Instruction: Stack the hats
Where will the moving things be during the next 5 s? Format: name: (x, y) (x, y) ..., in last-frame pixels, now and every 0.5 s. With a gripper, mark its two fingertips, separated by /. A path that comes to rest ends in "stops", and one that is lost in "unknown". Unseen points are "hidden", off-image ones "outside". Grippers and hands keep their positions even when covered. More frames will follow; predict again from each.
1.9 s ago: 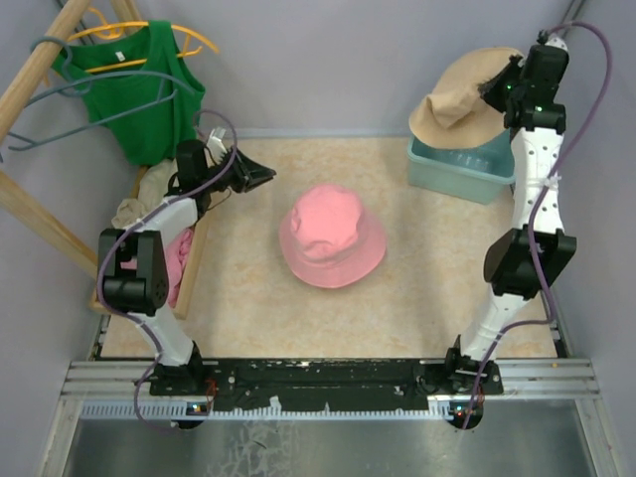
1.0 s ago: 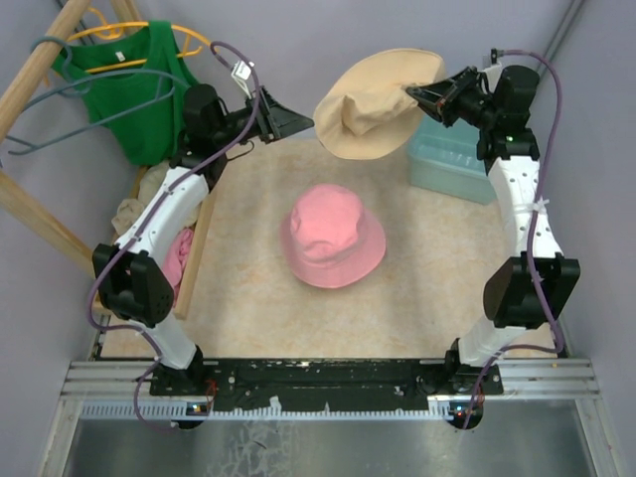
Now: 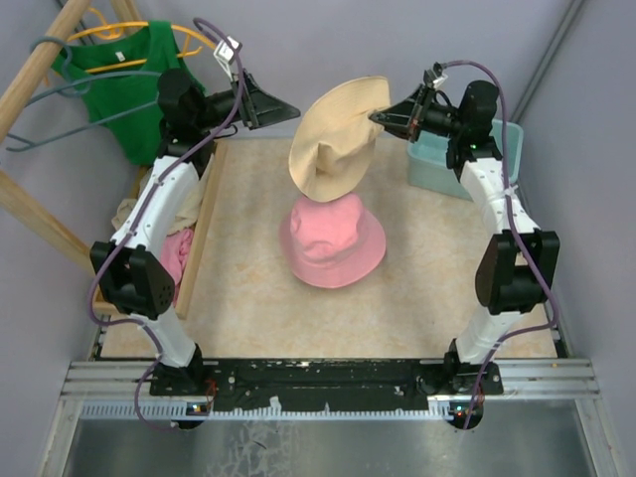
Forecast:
beige bucket hat: (338, 137) (336, 147) (335, 177) (334, 208) (331, 227) (325, 224) (325, 220) (325, 219) (325, 219) (324, 219) (324, 209)
robot's left gripper: (299, 112)/(299, 111) (305, 120)/(306, 120) (303, 110)/(304, 110) (267, 150)/(269, 146) (271, 186)/(273, 184) (281, 208)/(283, 205) (299, 214)/(299, 213) (302, 208)/(302, 208) (299, 206)/(299, 206) (299, 206)/(299, 206) (289, 199)/(289, 199)
robot's right gripper: (369, 120)/(369, 120) (367, 121)/(367, 121) (374, 130)/(375, 130) (359, 180)/(359, 180) (348, 203)/(348, 203) (340, 190)/(340, 190) (338, 190)/(338, 190) (362, 160)/(376, 174) (374, 216)/(388, 229) (362, 216)/(372, 228) (370, 211)/(370, 211)

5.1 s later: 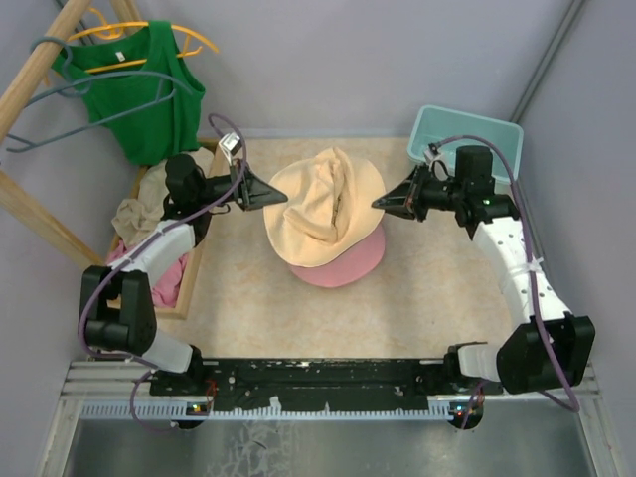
beige bucket hat: (324, 208) (323, 219) (327, 218) (330, 217) (331, 218) (330, 226) (328, 226) stops
robot's left gripper: (286, 197)/(286, 197) (283, 212)/(283, 212) (285, 227)/(285, 227) (287, 218)/(287, 218) (286, 211)/(286, 211) (285, 227)/(285, 227) stops
robot's right gripper: (374, 205)/(374, 205) (375, 217)/(375, 217) (386, 238)/(386, 238) (387, 220)/(387, 220) (386, 212)/(386, 212) (385, 225)/(385, 225) (383, 212)/(390, 221) (380, 178)/(385, 186) (356, 182)/(359, 188) (358, 181)/(358, 181) (357, 195)/(357, 195)

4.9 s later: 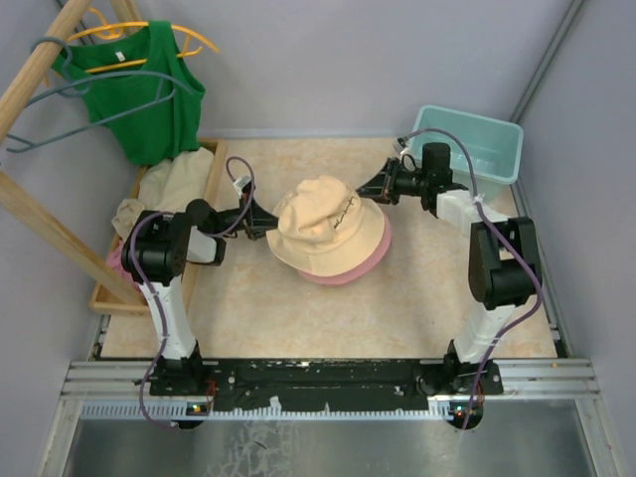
beige bucket hat: (325, 227) (325, 227) (325, 227) (326, 227) (327, 227) (331, 227) (332, 228) (333, 229) (333, 235) stops
robot's right gripper: (356, 194)/(356, 194) (361, 196)/(362, 197) (385, 190)/(392, 196) (383, 226)/(387, 236) (373, 231)/(373, 231) (381, 234)/(381, 234) (381, 236)/(381, 236) (381, 237)/(381, 237) (380, 243)/(380, 243) (382, 247)/(382, 247) (381, 250)/(381, 250)

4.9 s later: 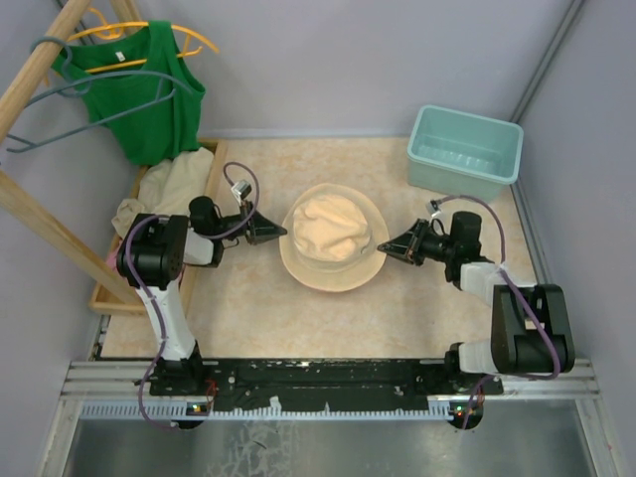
robot's left gripper: (286, 232)/(286, 232) (284, 219)/(284, 218) (277, 213)/(277, 210) (263, 214)/(263, 210) (262, 228)/(263, 224) (262, 229)/(263, 225) (263, 231)/(264, 226) (263, 240)/(264, 234) (263, 250)/(265, 240) (278, 251)/(280, 241) (285, 245)/(285, 240)
robot's right gripper: (381, 249)/(381, 249) (381, 262)/(385, 266) (391, 208)/(398, 213) (374, 186)/(379, 192) (360, 190)/(363, 193) (358, 191)/(360, 195) (355, 200)/(355, 200) (375, 214)/(375, 214) (378, 222)/(378, 222) stops

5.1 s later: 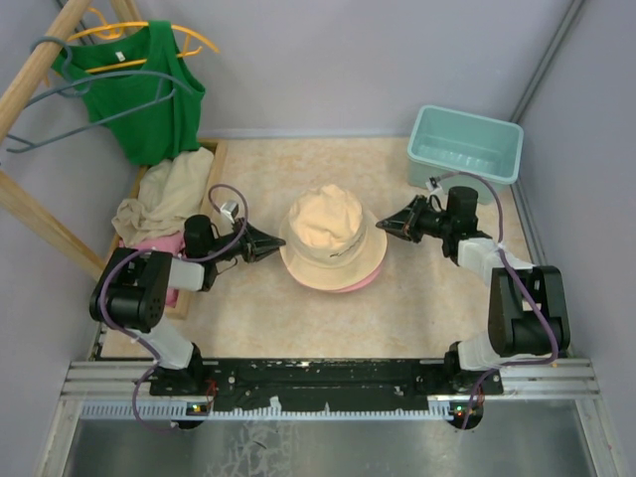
beige bucket hat: (332, 237) (333, 241) (333, 242) (332, 242) (331, 241) (330, 241) (324, 231) (309, 199) stops
pink bucket hat: (334, 241) (334, 243) (334, 243) (334, 243) (334, 243) (332, 243) (326, 233) (311, 202) stops
robot's left gripper: (285, 244)/(285, 242) (287, 244)/(287, 244) (288, 244)/(288, 244) (282, 239)/(285, 232) (256, 218)/(262, 209) (253, 218)/(259, 209) (246, 215)/(253, 207) (235, 217)/(243, 209) (227, 220)/(237, 212) (198, 212)/(221, 201) (194, 208)/(223, 211)
robot's right gripper: (379, 224)/(379, 224) (379, 238)/(379, 238) (381, 244)/(381, 244) (383, 249)/(389, 254) (367, 290)/(367, 290) (347, 282)/(347, 282) (334, 273)/(334, 273) (318, 233)/(318, 233) (349, 250)/(349, 250) (379, 223)/(410, 231) (401, 229)/(434, 238)

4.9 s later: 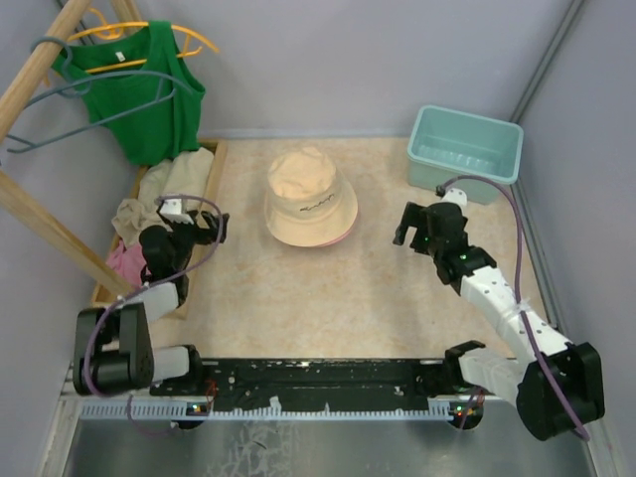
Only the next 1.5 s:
robot's left gripper: (199, 211)/(226, 214) (196, 241)/(225, 242) (200, 225)/(229, 230) (205, 227)/(233, 233)
robot's right gripper: (400, 229)/(433, 238) (405, 230)/(439, 234) (429, 242)/(463, 247) (427, 226)/(461, 228)

